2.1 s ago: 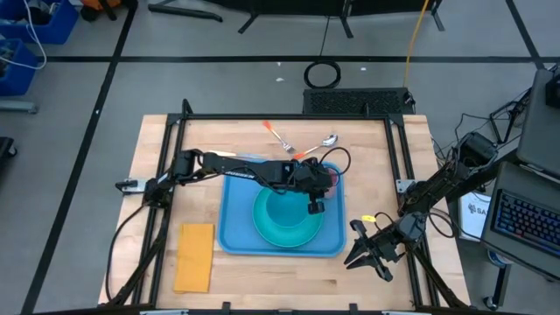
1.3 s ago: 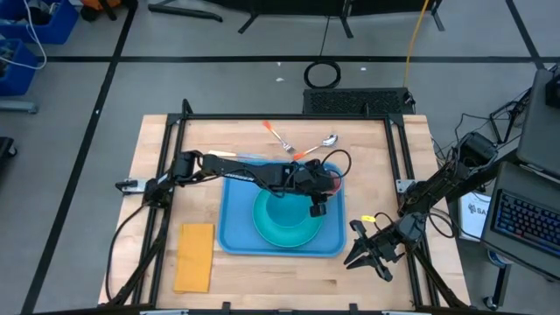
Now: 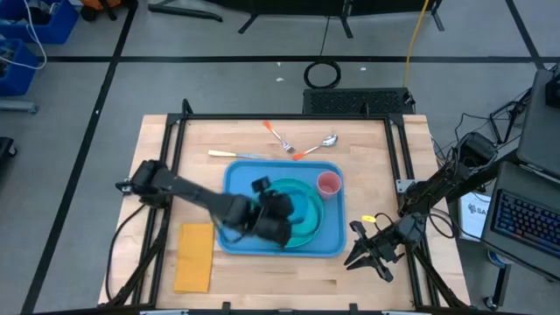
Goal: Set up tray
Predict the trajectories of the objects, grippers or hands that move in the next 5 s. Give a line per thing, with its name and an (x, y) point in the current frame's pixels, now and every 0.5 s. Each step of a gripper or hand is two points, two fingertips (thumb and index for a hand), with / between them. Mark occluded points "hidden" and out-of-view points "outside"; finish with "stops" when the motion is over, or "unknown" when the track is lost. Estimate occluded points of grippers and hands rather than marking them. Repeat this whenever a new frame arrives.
robot's left gripper: (285, 195)/(288, 204) (252, 233)/(258, 241) (217, 248)/(225, 252) (210, 248)/(218, 251) (207, 243)/(215, 246) (207, 238)/(214, 241) (207, 238)/(215, 241) (211, 239)/(212, 240) stops

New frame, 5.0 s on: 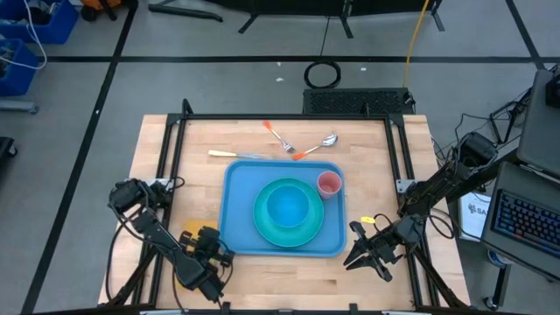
folded yellow napkin: (198, 255) (199, 254) (203, 253) (212, 248) (225, 235) (233, 222) (239, 214) (242, 208) stops
robot's left gripper: (214, 237)/(214, 237) (216, 235)/(216, 235) (213, 236)/(213, 236) (225, 232)/(225, 232) (239, 215)/(239, 215) (248, 204)/(248, 204) (251, 196)/(251, 196) (255, 192)/(255, 193) (253, 189)/(257, 192) (245, 196)/(246, 196) (242, 203)/(242, 203)

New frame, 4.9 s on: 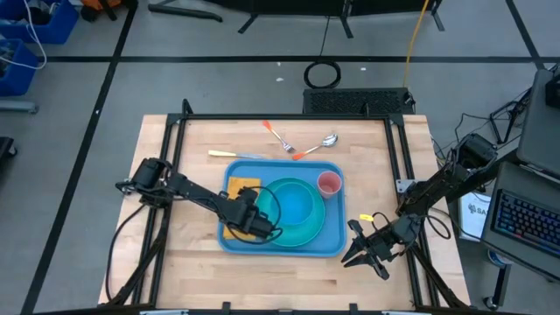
robot's left gripper: (242, 203)/(242, 203) (243, 203)/(244, 203) (245, 201)/(245, 201) (245, 203)/(247, 204) (245, 201)/(249, 203) (248, 194)/(251, 197) (248, 213)/(251, 217) (247, 212)/(250, 215) stops
robot's right gripper: (344, 267)/(342, 263) (344, 267)/(342, 263) (344, 266)/(342, 263) (344, 266)/(342, 263) (344, 266)/(342, 263) (339, 260)/(337, 256) (311, 229)/(310, 225) (296, 170)/(295, 167) (291, 142)/(291, 140) (289, 134)/(292, 128) (287, 139)/(291, 133)

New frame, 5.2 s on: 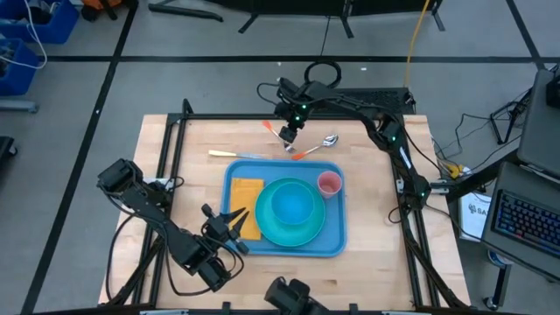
human hand: outside outside outside outside outside outside (252, 312)/(248, 307) (243, 304)/(236, 299) (228, 291)/(218, 284) (224, 282)/(217, 274) (235, 297)/(236, 290)
robot's left gripper: (246, 207)/(249, 211) (246, 208)/(249, 211) (246, 208)/(249, 211) (249, 187)/(253, 190) (250, 154)/(253, 157) (263, 140)/(264, 143) (274, 138)/(274, 140) (279, 109)/(280, 111) (260, 91)/(261, 93) (258, 90)/(260, 92) (268, 112)/(268, 119)
robot's right gripper: (284, 140)/(288, 134) (284, 148)/(288, 142) (283, 151)/(287, 144) (283, 138)/(286, 130) (294, 175)/(292, 164) (319, 206)/(315, 195) (317, 200)/(314, 188) (316, 196)/(314, 184) stops

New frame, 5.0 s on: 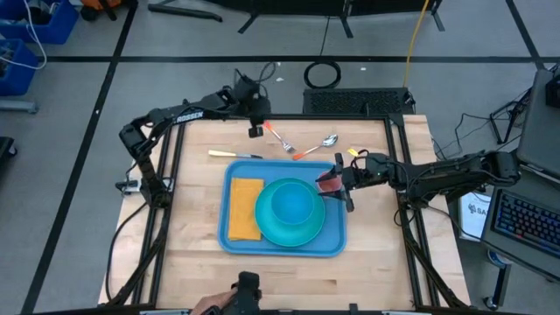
human hand: (235, 297)/(236, 290) (243, 296)/(246, 288) (251, 293)/(255, 286) (256, 292)/(261, 284) (260, 291)/(267, 284) (262, 291)/(269, 284) (263, 291)/(270, 284) (259, 292)/(264, 285) (256, 291)/(261, 285) (253, 291)/(256, 285) (252, 291)/(256, 285)
robot's left gripper: (268, 112)/(268, 119) (267, 128)/(266, 135) (272, 127)/(270, 133) (276, 126)/(273, 133) (277, 131)/(274, 137) (281, 132)/(278, 138) (281, 135)/(277, 141) (282, 136)/(278, 142) (282, 137)/(278, 142) (279, 141)/(278, 143) (279, 141)/(278, 142)
robot's right gripper: (317, 193)/(315, 182) (316, 189)/(314, 178) (313, 188)/(311, 177) (313, 187)/(311, 175) (312, 186)/(311, 175) (312, 186)/(311, 175) (312, 183)/(311, 172) stops

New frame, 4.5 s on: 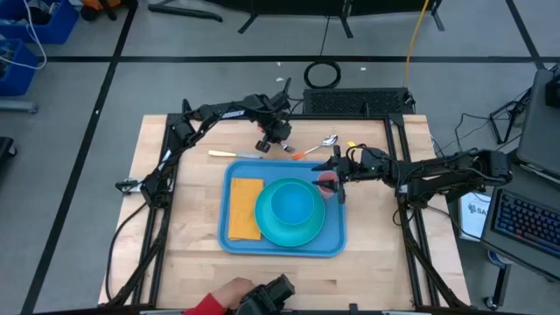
fork with orange handle: (278, 139) (276, 140) (275, 138) (274, 135) (274, 133) (273, 129) (266, 132) (260, 137) (251, 162) (246, 189) (239, 202)
human hand: (253, 291)/(256, 285) (252, 291)/(256, 285) (252, 291)/(256, 285) (252, 291)/(256, 284) (245, 295)/(251, 288) (235, 302)/(239, 294) (226, 311)/(227, 304) outside outside outside outside
robot's left gripper: (279, 141)/(278, 143) (279, 141)/(278, 142) (279, 139)/(278, 139) (278, 135)/(278, 135) (278, 133)/(278, 134) (278, 127)/(278, 128) (270, 129)/(270, 129) (266, 132)/(266, 132) (257, 151)/(257, 151) (252, 180)/(252, 180) (243, 192)/(244, 192)
robot's right gripper: (312, 181)/(311, 170) (311, 182)/(310, 171) (309, 183)/(308, 172) (309, 182)/(308, 171) (309, 182)/(308, 171) (310, 184)/(310, 173) (313, 184)/(312, 173) (313, 190)/(312, 179) (314, 195)/(312, 184) stops

